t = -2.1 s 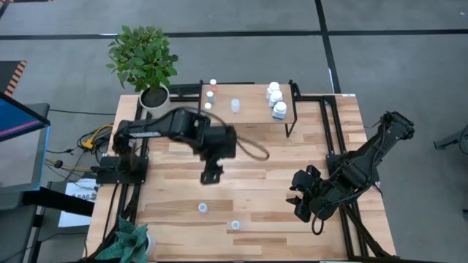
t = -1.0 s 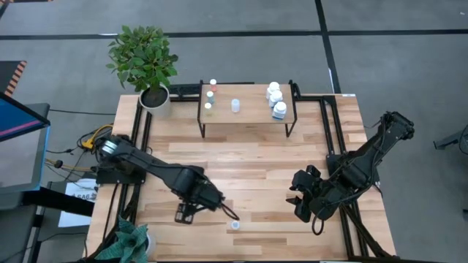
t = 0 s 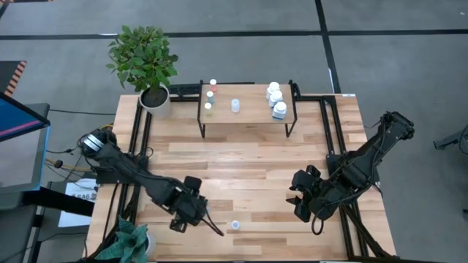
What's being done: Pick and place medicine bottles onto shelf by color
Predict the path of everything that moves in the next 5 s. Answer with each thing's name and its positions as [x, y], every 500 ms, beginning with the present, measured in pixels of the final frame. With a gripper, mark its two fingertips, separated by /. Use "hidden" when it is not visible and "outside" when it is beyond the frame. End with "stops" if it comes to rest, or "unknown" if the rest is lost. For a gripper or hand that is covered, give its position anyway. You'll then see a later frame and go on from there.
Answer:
robot's left gripper: [196, 201]/[192, 213] [203, 198]/[200, 210] [204, 197]/[200, 214] [205, 199]/[200, 216] [207, 199]/[202, 216] [206, 203]/[203, 212] [224, 181]/[224, 187] [236, 121]/[237, 126] [231, 112]/[233, 117] [232, 111]/[234, 116] [233, 107]/[235, 115]

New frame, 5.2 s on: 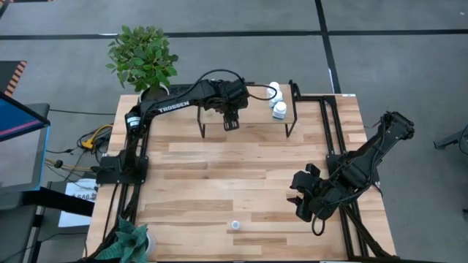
robot's left gripper: [233, 105]/[235, 114] [234, 100]/[236, 110] [229, 110]/[233, 121] [225, 159]/[224, 171] [202, 189]/[196, 203] [171, 178]/[167, 193] [175, 169]/[174, 182] [193, 140]/[197, 151] [175, 132]/[178, 140] [175, 139]/[177, 145] [179, 149]/[181, 157]
robot's right gripper: [287, 199]/[290, 188] [287, 199]/[290, 188] [287, 199]/[290, 188] [273, 205]/[276, 194] [242, 228]/[244, 217] [229, 227]/[231, 215] [234, 222]/[237, 210] [231, 215]/[235, 204] stops

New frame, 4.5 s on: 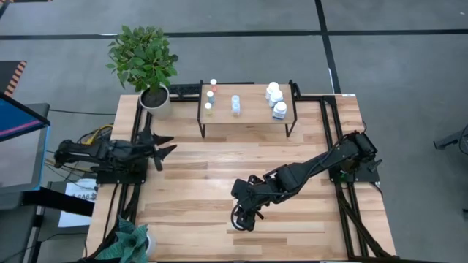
robot's left gripper: [175, 139]/[177, 145] [179, 149]/[181, 157] [178, 144]/[180, 151] stops
robot's right gripper: [234, 214]/[237, 203] [234, 214]/[238, 203] [234, 213]/[238, 202] [229, 214]/[231, 203] [236, 231]/[236, 218] [235, 229]/[234, 217] [235, 230]/[233, 218] [235, 232]/[232, 220] [235, 232]/[232, 220] [232, 228]/[231, 220] [221, 202]/[221, 197]

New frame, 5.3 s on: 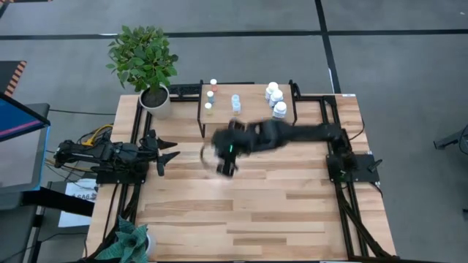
robot's right gripper: [215, 156]/[216, 150] [230, 91]/[233, 87] [241, 82]/[244, 79] [240, 89]/[242, 86] [240, 92]/[242, 89] [241, 99]/[243, 95] [239, 98]/[241, 93] [237, 99]/[244, 89] [246, 122]/[253, 111] [260, 140]/[266, 126] [270, 158]/[273, 145]

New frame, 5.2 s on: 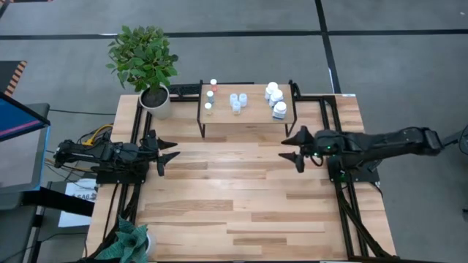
robot's right gripper: [277, 154]/[279, 143] [287, 156]/[288, 144] [291, 151]/[292, 138] [288, 155]/[289, 143] stops

